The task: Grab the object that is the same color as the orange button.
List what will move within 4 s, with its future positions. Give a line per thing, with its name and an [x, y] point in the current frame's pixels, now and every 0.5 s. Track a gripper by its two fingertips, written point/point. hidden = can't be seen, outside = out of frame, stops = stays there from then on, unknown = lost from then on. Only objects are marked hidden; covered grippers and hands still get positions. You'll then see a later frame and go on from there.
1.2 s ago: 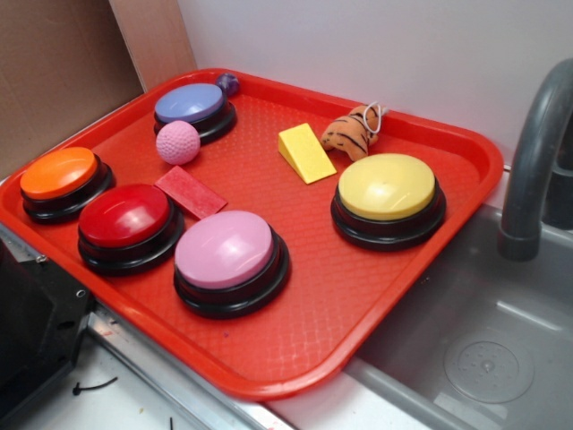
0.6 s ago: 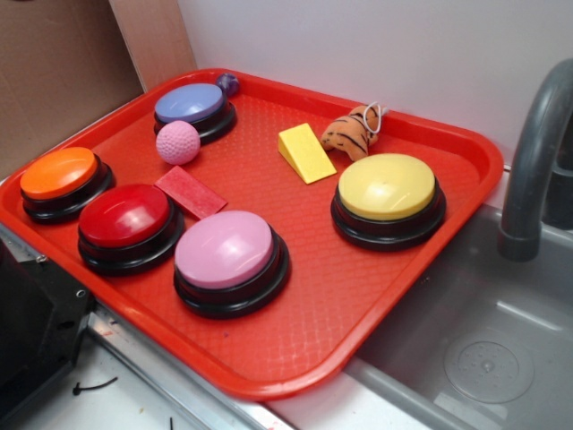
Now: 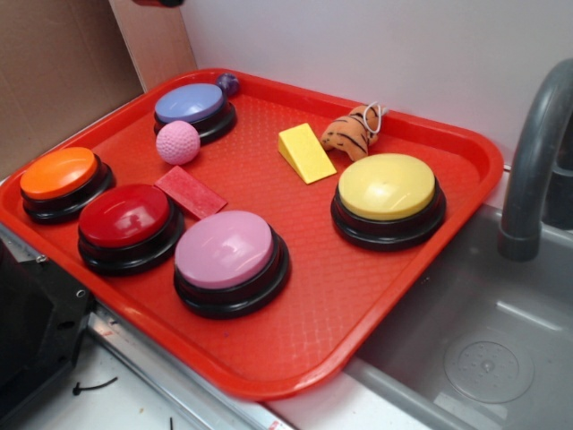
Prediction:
orange plush tiger: [353, 132] [353, 132] [353, 132] [353, 132] [354, 133] [352, 133] [331, 114] [257, 52] [201, 6]
robot's right gripper: outside/[172, 1] [203, 28]/[265, 28] [274, 66]/[338, 70] [309, 94]/[372, 100] [332, 124]/[393, 135] [347, 134]/[394, 146] [336, 124]/[372, 136] [268, 50]/[302, 63] [169, 5]/[202, 11]

